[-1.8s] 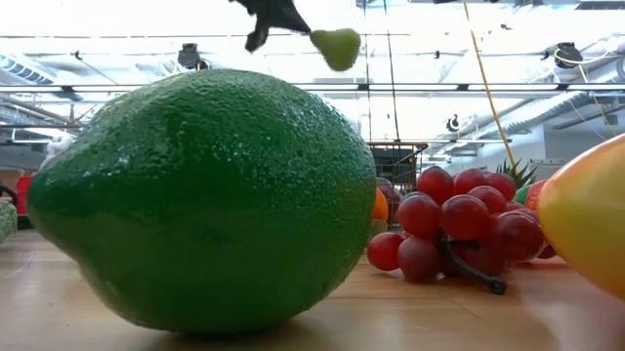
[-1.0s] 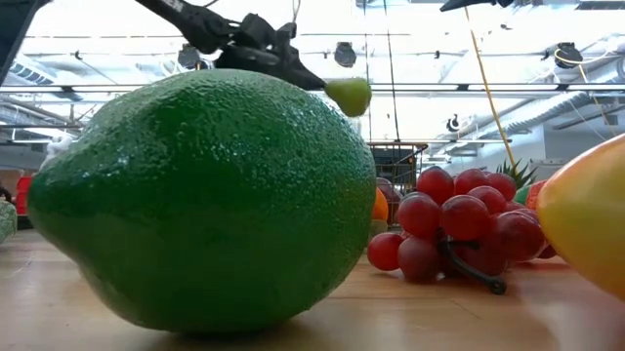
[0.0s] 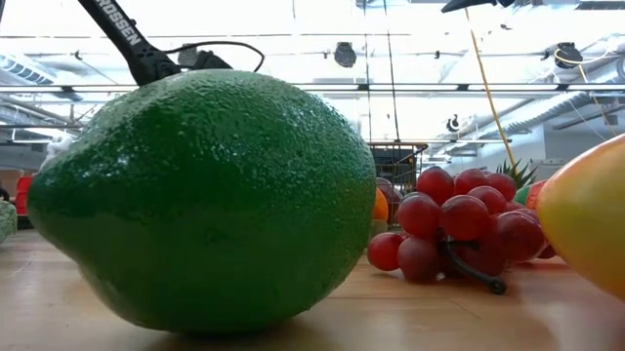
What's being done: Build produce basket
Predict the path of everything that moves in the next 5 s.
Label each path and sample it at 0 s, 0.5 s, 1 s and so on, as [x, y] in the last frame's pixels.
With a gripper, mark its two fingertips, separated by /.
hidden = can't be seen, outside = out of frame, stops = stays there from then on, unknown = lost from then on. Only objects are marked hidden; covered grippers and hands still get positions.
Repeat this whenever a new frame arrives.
robot's left gripper: [286, 139]/[286, 138] [283, 151]/[285, 149] [280, 144]/[287, 128] [273, 93]/[276, 83] [264, 62]/[266, 56] [214, 62]/[217, 57] [170, 106]/[193, 80] [140, 138]/[203, 65] [121, 223]/[190, 167] [129, 244]/[187, 197] [123, 244]/[146, 230]
robot's right gripper: outside/[442, 11] outside/[443, 10] outside/[442, 10] outside/[439, 7] outside/[441, 5] outside outside outside outside outside outside

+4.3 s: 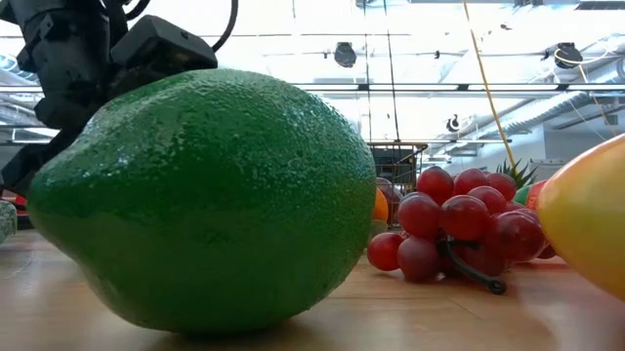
yellow banana: hidden hidden hidden [83, 133] [147, 88] [211, 43] [263, 8] [267, 11] [271, 14] [280, 22] [288, 31]
robot's left gripper: [113, 252]/[182, 205] [134, 239]/[169, 211] [107, 242]/[123, 231] [127, 158]/[137, 135] [174, 89]/[176, 63] [236, 38]/[237, 20] [260, 21]/[262, 8] [262, 25]/[264, 14] [260, 27]/[264, 15] [260, 29]/[265, 17] [254, 41]/[269, 18]
robot's right gripper: outside outside outside outside outside outside outside outside/[335, 15] outside/[314, 16] outside/[311, 8] outside/[319, 18]

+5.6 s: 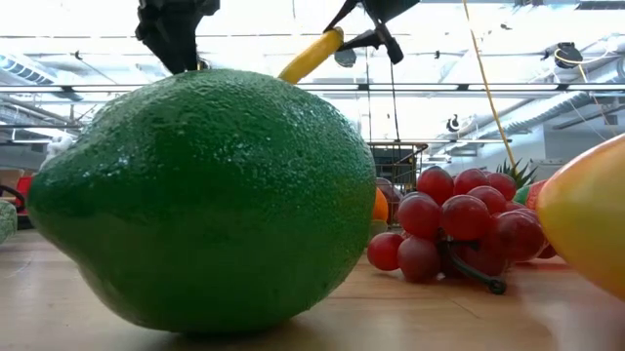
yellow banana: [310, 58] [335, 96] [351, 114] [350, 118] [349, 123] [346, 118] hidden hidden hidden [361, 162] [361, 162]
robot's left gripper: [184, 82]/[195, 76] [201, 77]/[204, 71] [203, 73]/[207, 66] [211, 69]/[215, 61] [213, 68]/[217, 60] [213, 68]/[218, 59] [215, 59]/[223, 47] [222, 52]/[231, 39] [228, 60]/[237, 47] stops
robot's right gripper: [329, 32]/[339, 48] [347, 76]/[357, 89] [359, 98]/[367, 112] [357, 103]/[368, 117] [349, 103]/[360, 113] [345, 105]/[352, 111] [340, 125]/[344, 128] [342, 134]/[345, 135] [337, 117]/[339, 127] [342, 91]/[343, 109] [378, 101]/[381, 116]

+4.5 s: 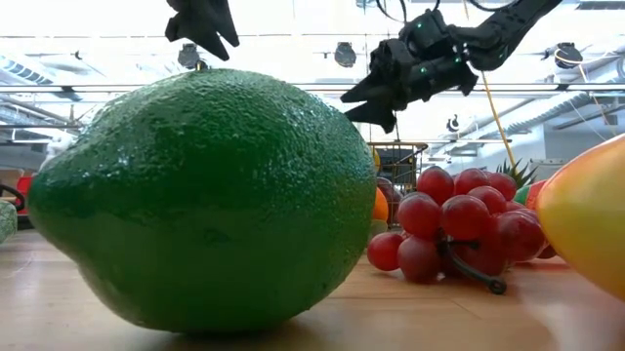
robot's left gripper: [228, 59]/[237, 46] [228, 61]/[238, 48] [228, 63]/[239, 51] [228, 63]/[239, 51] [229, 62]/[240, 50] [230, 62]/[241, 50] [230, 62]/[241, 50] [223, 65]/[232, 53] [221, 43]/[228, 25] outside outside
robot's right gripper: [342, 91]/[343, 109] [378, 101]/[381, 116] [375, 145]/[377, 150] [374, 146]/[376, 148] [367, 118]/[369, 124] [365, 153]/[365, 153] [367, 128]/[367, 128] [400, 79]/[400, 79] [442, 10]/[442, 10] outside outside

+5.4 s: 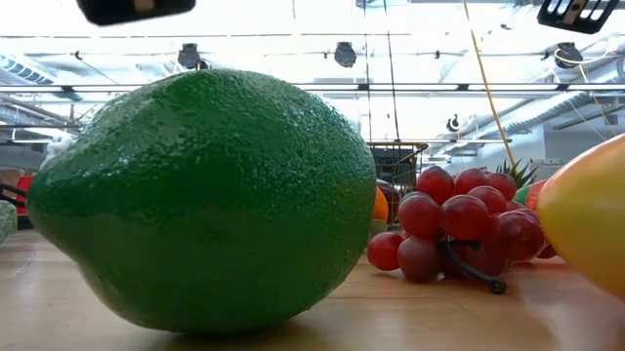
green lime: [210, 200] [262, 201] [314, 202] [338, 202] [291, 195] [280, 198] [280, 202] [281, 203] [283, 203] [287, 187] [302, 95]
robot's left gripper: outside [212, 177]/[264, 15] [211, 221]/[259, 168] [274, 203]/[332, 150] [293, 131]/[259, 16] [318, 119]/[194, 59] [316, 161]/[303, 119] [312, 171]/[315, 145] [311, 211]/[302, 221] [312, 215]/[300, 228] [325, 117]/[333, 64]

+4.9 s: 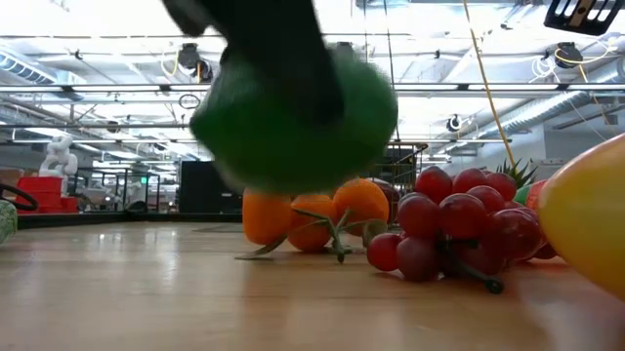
green lime: [296, 119] [326, 0] hidden hidden hidden hidden hidden hidden hidden hidden hidden
robot's left gripper: [323, 151]/[327, 114] [338, 25]/outside outside outside outside outside outside outside outside outside [306, 55]/[324, 29]

